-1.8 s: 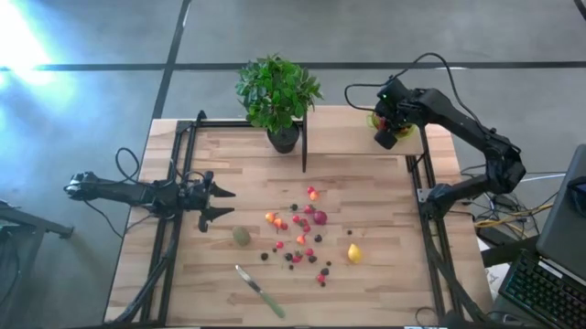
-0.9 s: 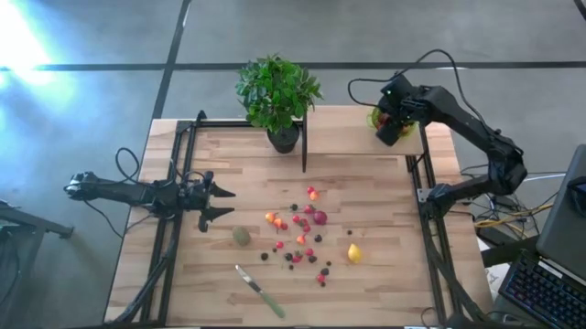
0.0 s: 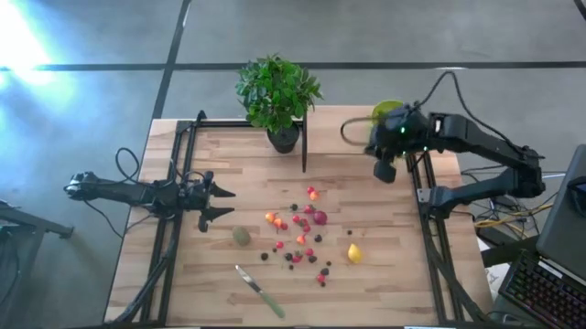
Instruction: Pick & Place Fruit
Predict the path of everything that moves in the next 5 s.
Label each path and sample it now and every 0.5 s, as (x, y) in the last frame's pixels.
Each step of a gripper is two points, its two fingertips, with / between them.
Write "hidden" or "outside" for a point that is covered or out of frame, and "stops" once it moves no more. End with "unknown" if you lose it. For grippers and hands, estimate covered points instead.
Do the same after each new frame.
robot's right gripper: (364, 154)/(364, 152) (349, 193)/(349, 193) (353, 215)/(353, 215) (352, 230)/(352, 227) (350, 240)/(351, 226) (348, 242)/(349, 227) (349, 239)/(349, 230) (349, 235)/(349, 233) (348, 235)/(348, 233) (355, 205)/(355, 203) (373, 148)/(375, 145)

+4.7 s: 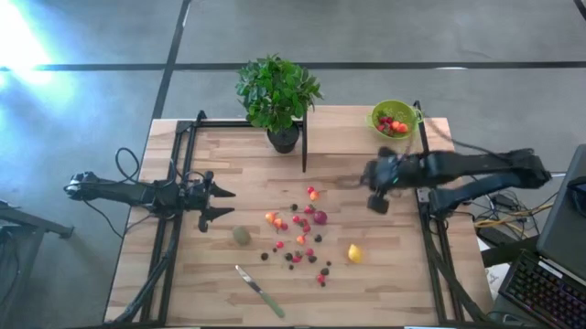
robot's right gripper: (361, 182)/(362, 179) (379, 133)/(381, 131) (392, 122)/(393, 120) (400, 127)/(402, 125) (401, 128)/(405, 124) (398, 130)/(407, 122) (389, 122)/(395, 115) (375, 135)/(378, 129) (360, 173)/(360, 168) (339, 212)/(339, 209) (330, 242)/(330, 240)

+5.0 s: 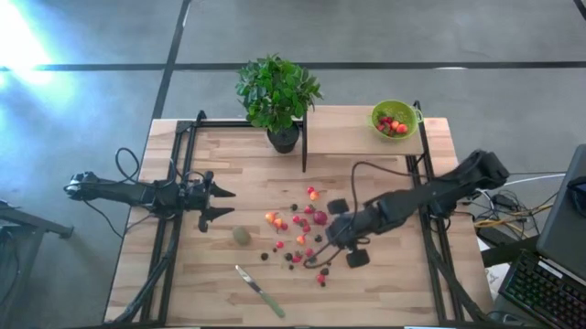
robot's right gripper: (330, 242)/(330, 240) (330, 261)/(329, 259) (331, 264)/(327, 258) (332, 268)/(325, 258) (331, 267)/(326, 260) (329, 267)/(327, 264) (329, 267)/(327, 264) (332, 258)/(331, 257) (333, 245)/(332, 245) (336, 252)/(334, 244) (339, 252)/(337, 241)

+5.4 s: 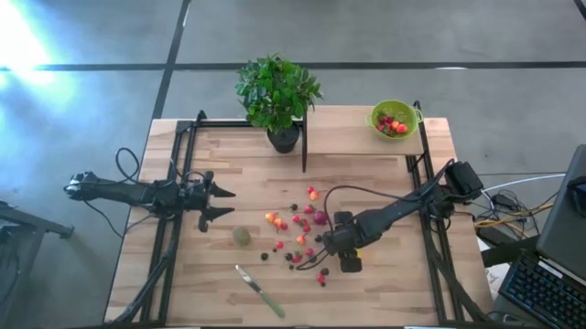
robot's right gripper: (339, 252)/(337, 242) (338, 249)/(338, 244) (338, 248)/(338, 245) (341, 226)/(341, 224) (356, 161)/(357, 159) (380, 125)/(382, 124) (389, 123)/(391, 122) (388, 124)/(392, 121) (381, 121)/(388, 114) (361, 135)/(364, 130) (340, 174)/(340, 170)

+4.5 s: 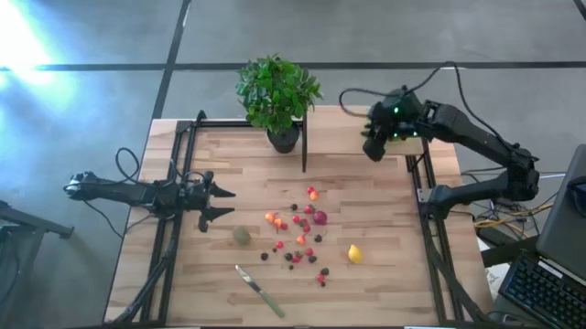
robot's right gripper: (361, 135)/(364, 130) (340, 174)/(340, 170) (339, 223)/(338, 220) (322, 251)/(318, 247) (324, 265)/(316, 257) (331, 275)/(318, 265) (333, 277)/(319, 267) (330, 275)/(321, 269) (328, 274)/(324, 271) (329, 275)/(323, 270) (330, 280)/(321, 273)

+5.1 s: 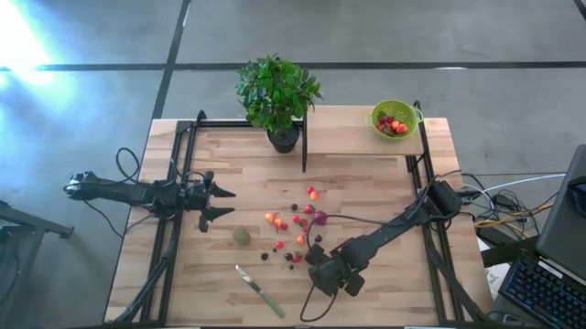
robot's right gripper: (330, 280)/(322, 273) (326, 278)/(324, 276) (326, 276)/(326, 276) (332, 277)/(326, 271) (335, 275)/(328, 269) (335, 270)/(331, 265) (335, 270)/(331, 266) (339, 238)/(336, 233) (354, 168)/(354, 162) (382, 120)/(386, 116) (390, 122)/(394, 118)

